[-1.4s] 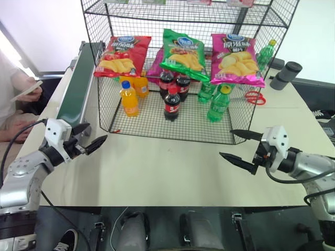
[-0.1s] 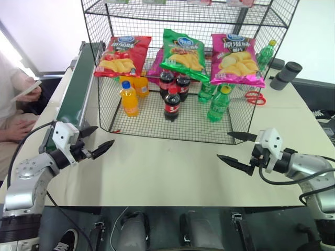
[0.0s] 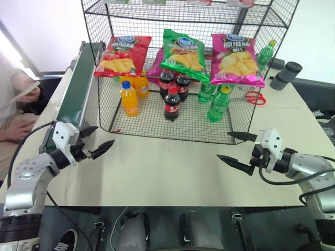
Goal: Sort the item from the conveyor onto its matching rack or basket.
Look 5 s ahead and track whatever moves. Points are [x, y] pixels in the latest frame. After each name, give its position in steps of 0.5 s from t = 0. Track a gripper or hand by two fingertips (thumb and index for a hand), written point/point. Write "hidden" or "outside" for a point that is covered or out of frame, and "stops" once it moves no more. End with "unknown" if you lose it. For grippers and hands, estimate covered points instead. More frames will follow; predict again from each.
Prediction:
green chip bag: [184, 56] [184, 58] [185, 60] [183, 66] [121, 53] [59, 39] [59, 38] [85, 50] [88, 55] [85, 61] [81, 67]
left gripper: [98, 127]/[115, 140] [98, 127]/[114, 140] [98, 127]/[114, 140] [97, 127]/[114, 139] [99, 127]/[115, 139] [100, 127]/[116, 139] [99, 127]/[115, 138] [99, 125]/[115, 137] [98, 126]/[114, 139] [93, 129]/[109, 141] [66, 136]/[88, 147]
right gripper: [227, 133]/[217, 155] [227, 133]/[217, 155] [226, 133]/[216, 155] [225, 134]/[216, 156] [224, 134]/[215, 156] [223, 133]/[214, 155] [222, 133]/[212, 155] [220, 132]/[211, 154] [219, 132]/[210, 155] [207, 130]/[199, 153] [188, 124]/[182, 147]
hand on the left: [36, 121]/[33, 128] [79, 96]/[80, 99] [122, 70]/[127, 69] [156, 53]/[162, 48] [102, 45]/[106, 38] [49, 37]/[49, 28] [58, 39]/[57, 30] [92, 57]/[94, 50] [79, 55]/[87, 59] [33, 117]/[36, 122] [29, 129]/[30, 134]
hand on the right: [33, 82]/[40, 90] outside outside outside outside [41, 84]/[48, 89] [40, 83]/[47, 89] outside outside [40, 83]/[48, 89] [39, 81]/[47, 88]

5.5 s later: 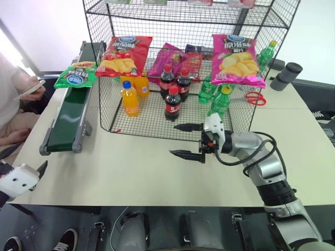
green chip bag: [77, 75] [73, 84] [70, 93] [67, 104] [63, 115] [60, 126] [59, 134] [61, 123] [95, 129] [123, 133] [151, 136]
left gripper: [21, 143]/[47, 161] [28, 135]/[51, 154] [30, 134]/[50, 153] [33, 136]/[52, 154] [37, 136]/[53, 154] [41, 136]/[54, 152] [50, 141]/[54, 149] [47, 130]/[50, 134] [87, 136]/[92, 140] [111, 137]/[115, 141] [134, 137]/[138, 141]
right gripper: [174, 127]/[170, 151] [172, 129]/[168, 153] [172, 131]/[168, 156] [171, 131]/[167, 156] [169, 130]/[165, 156] [169, 129]/[165, 155] [169, 129]/[165, 155] [172, 129]/[168, 155] [182, 132]/[179, 155] [184, 141]/[183, 159] [187, 150]/[186, 162]

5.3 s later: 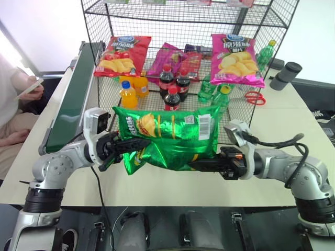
green chip bag: [167, 139] [169, 119] [171, 94] [174, 62] [184, 51] [184, 47] [178, 53] [171, 57] [167, 57] [174, 50] [177, 54]
left gripper: [148, 138]/[151, 142] [132, 129]/[139, 137] [115, 118]/[126, 131] [114, 109]/[132, 122] [117, 111]/[136, 126] [120, 110]/[139, 125] [120, 108]/[140, 123] [122, 108]/[141, 122] [123, 108]/[142, 123] stops
right gripper: [188, 155]/[188, 165] [191, 130]/[190, 136] [195, 96]/[193, 102] [198, 59]/[192, 68] [200, 51]/[195, 58] [198, 50]/[193, 55] [194, 48]/[190, 54] [189, 49]/[186, 55] [184, 48]/[183, 54] [190, 45]/[187, 51] [200, 50]/[184, 59]

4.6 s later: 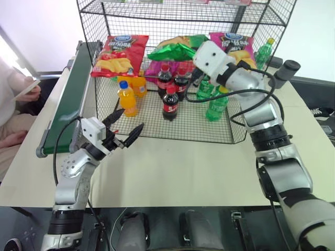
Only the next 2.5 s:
green chip bag: [178, 49] [176, 55] stops
left gripper: [125, 109]/[144, 123] [125, 108]/[144, 122] [126, 108]/[146, 123] [128, 108]/[147, 123] [124, 110]/[144, 125] [118, 112]/[138, 128]
right gripper: [193, 44]/[189, 50] [202, 52]/[183, 62] [194, 58]/[182, 68] [187, 64]/[181, 74] [207, 65]/[194, 81] [229, 67]/[211, 90]

